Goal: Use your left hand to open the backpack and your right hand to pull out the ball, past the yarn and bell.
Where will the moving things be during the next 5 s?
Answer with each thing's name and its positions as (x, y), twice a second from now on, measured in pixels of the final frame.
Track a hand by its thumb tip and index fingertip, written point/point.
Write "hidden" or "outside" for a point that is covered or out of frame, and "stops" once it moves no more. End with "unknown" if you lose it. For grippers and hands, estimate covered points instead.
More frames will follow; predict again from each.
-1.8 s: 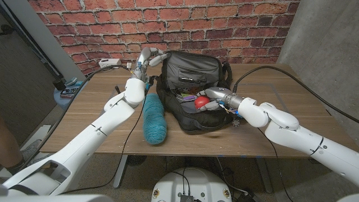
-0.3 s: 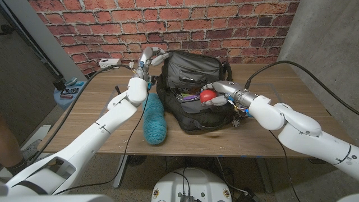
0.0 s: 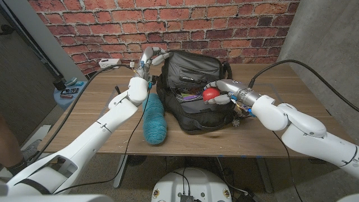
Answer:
red ball: (211, 95) (218, 93) (224, 89) (231, 86) (238, 83) (243, 79) (246, 76) stops
left robot hand: (170, 54)/(166, 53) (171, 54)/(167, 52) (171, 54)/(168, 52) (172, 54)/(168, 52) (172, 55)/(169, 53) (173, 55)/(169, 53) (174, 55)/(170, 53) (175, 55)/(171, 52) (177, 54)/(173, 52) (179, 54)/(176, 52) (183, 57)/(179, 54)
right robot hand: (205, 103)/(204, 88) (210, 100)/(210, 85) (216, 97)/(218, 81) (222, 93)/(225, 78) (229, 89)/(231, 75) (234, 84)/(237, 71) (237, 81)/(240, 68) (238, 79)/(242, 66) stops

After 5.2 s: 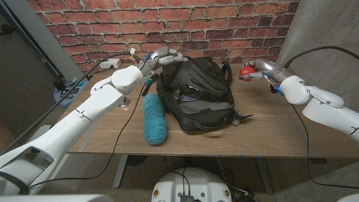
red ball: (247, 74) (247, 74) (247, 76) (246, 77) (246, 77) (246, 77) (247, 77) (248, 78) (250, 79) (251, 81) (253, 82)
left robot hand: (185, 59)/(181, 55) (187, 64)/(185, 59) (188, 67)/(187, 63) (189, 69)/(190, 66) (188, 67)/(191, 65) (184, 60)/(188, 58) (178, 55)/(182, 52) (171, 54)/(175, 50) (164, 54)/(169, 50) (159, 58)/(163, 53) (153, 61)/(156, 56)
right robot hand: (239, 78)/(242, 66) (239, 79)/(242, 67) (238, 79)/(242, 68) (238, 80)/(242, 69) (238, 81)/(241, 70) (239, 81)/(243, 70) (240, 81)/(243, 70) (241, 81)/(245, 71) (242, 81)/(246, 71) (243, 83)/(248, 73) (245, 84)/(250, 74)

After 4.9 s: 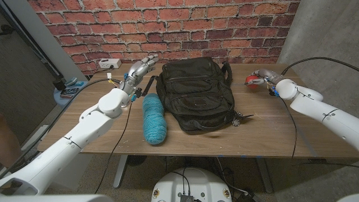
red ball: (252, 82) (253, 83) (253, 85) (255, 87) (255, 88) (255, 89) (255, 90) (255, 90) stops
left robot hand: (154, 60)/(158, 56) (149, 63)/(151, 58) (144, 64)/(147, 58) (141, 64)/(144, 58) (140, 64)/(143, 59) (138, 65)/(140, 59) (136, 65)/(138, 59) stops
right robot hand: (245, 84)/(250, 74) (245, 85)/(251, 75) (246, 86)/(252, 77) (247, 88)/(254, 79) (247, 89)/(254, 80) (246, 90)/(253, 81) (245, 90)/(253, 81) (246, 90)/(253, 82) (245, 90)/(253, 82) (244, 90)/(251, 82) (242, 89)/(250, 82)

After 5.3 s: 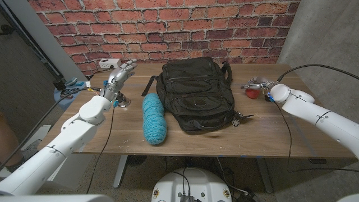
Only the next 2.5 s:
right robot hand: (241, 88)/(248, 81) (240, 84)/(248, 78) (237, 80)/(246, 74) (236, 74)/(243, 70) (235, 69)/(241, 66) (234, 64)/(239, 62)

